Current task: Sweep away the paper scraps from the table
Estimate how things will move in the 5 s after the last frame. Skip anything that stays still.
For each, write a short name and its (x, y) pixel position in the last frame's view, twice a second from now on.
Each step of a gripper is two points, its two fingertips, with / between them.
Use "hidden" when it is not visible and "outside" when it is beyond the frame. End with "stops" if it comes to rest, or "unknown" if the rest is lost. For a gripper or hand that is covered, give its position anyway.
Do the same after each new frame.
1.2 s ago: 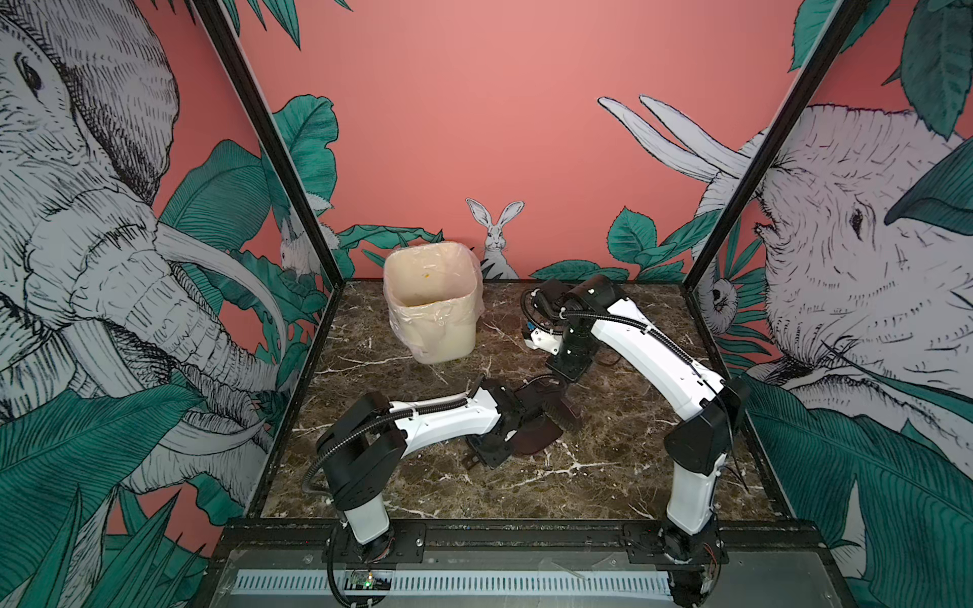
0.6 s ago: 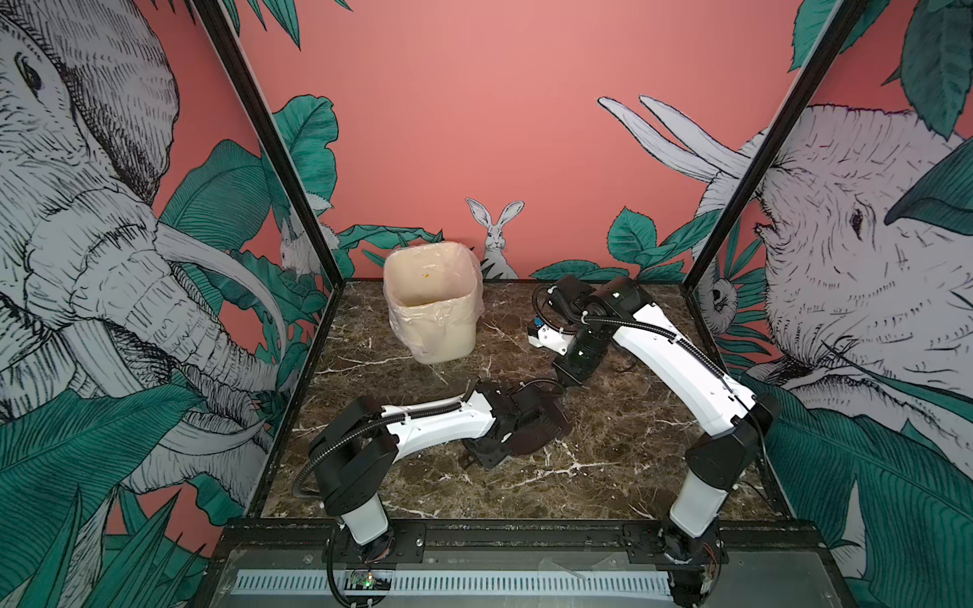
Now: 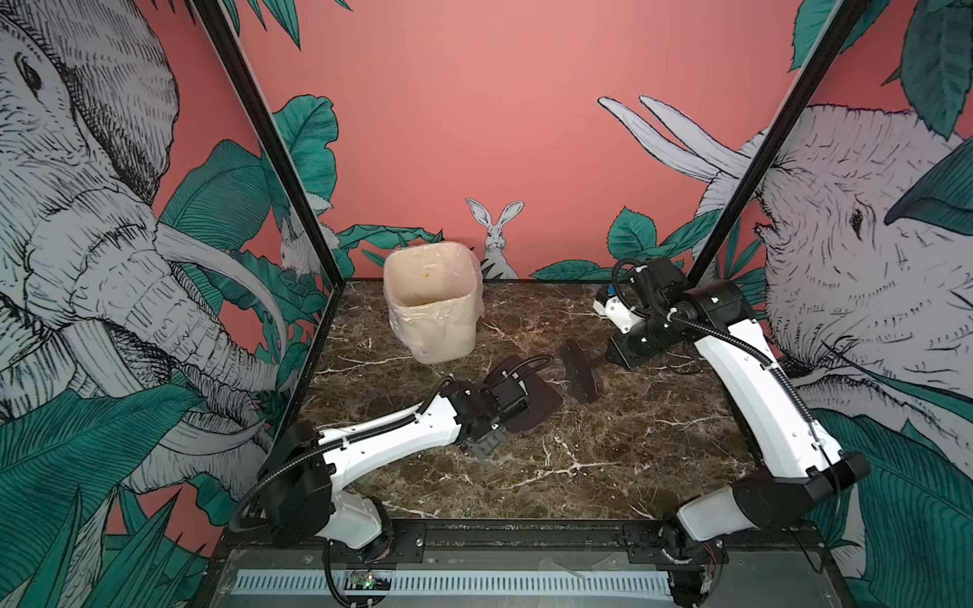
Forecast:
dark brown dustpan: (518, 400) (495, 373) (451, 339) (405, 310) (389, 289) (393, 275) (399, 272) (406, 277) (417, 272) (415, 249) (427, 223)
dark brown hand brush: (584, 369) (584, 378) (578, 380) stops
white paper scraps: (518, 386) (491, 360) (445, 329) (399, 307) (383, 291) (389, 278) (401, 277) (418, 283) hidden hidden hidden
left gripper: (494, 416)/(502, 424) (466, 396)/(475, 402) (425, 363)/(434, 369) (382, 334)/(391, 339) (368, 311)/(377, 315) (372, 292)/(381, 296) (380, 284)/(389, 289) (389, 284)/(398, 289) (410, 287)/(419, 290) (409, 271)/(418, 275) (414, 255)/(424, 258)
right gripper: (605, 354)/(610, 362) (605, 364)/(609, 371) (602, 367)/(607, 374) (604, 369)/(609, 376) stops

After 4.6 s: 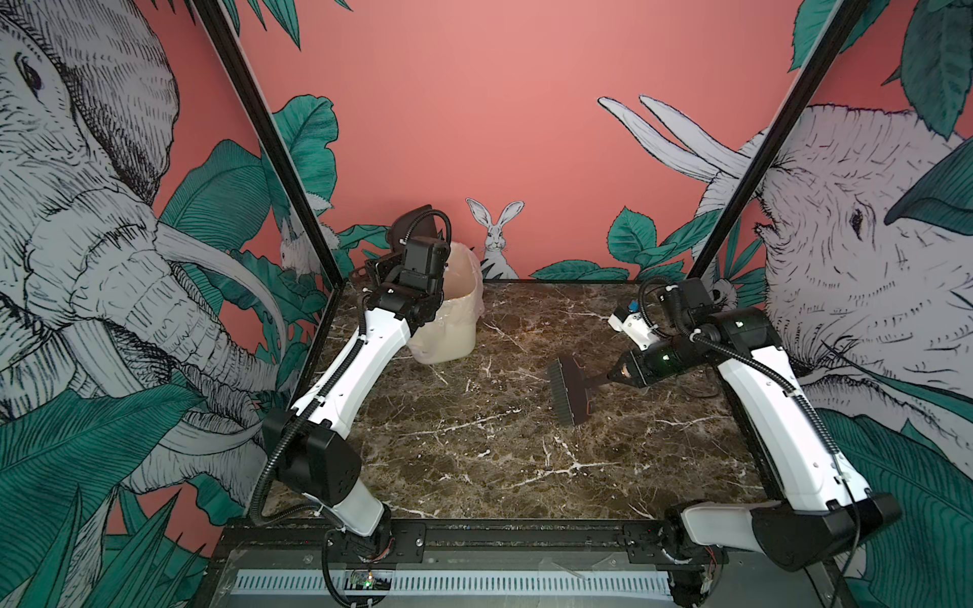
dark brown dustpan: (414, 243) (430, 217) (526, 278) (535, 316) (542, 343) (544, 356) (542, 362) (540, 375) (537, 384) stops
dark brown hand brush: (576, 388) (584, 386) (610, 366) (605, 350) (601, 353) (601, 371) (599, 380) stops
left gripper: (407, 268)/(417, 271) (415, 252)/(426, 255) (497, 312)/(506, 318) (508, 346)/(517, 352) (517, 371)/(526, 377) (521, 384)/(531, 390) (521, 389)/(531, 396) (521, 399)/(531, 405) (514, 403)/(529, 412) (433, 375)/(453, 382) (379, 367)/(405, 367)
right gripper: (605, 374)/(610, 382) (611, 372)/(616, 380) (637, 357)/(638, 365) (634, 343)/(635, 351) (636, 350)/(636, 358) (645, 372)/(643, 382) (645, 385)/(639, 397) (649, 385)/(645, 397) (652, 383)/(648, 395) (637, 366)/(634, 382) (624, 373)/(621, 389)

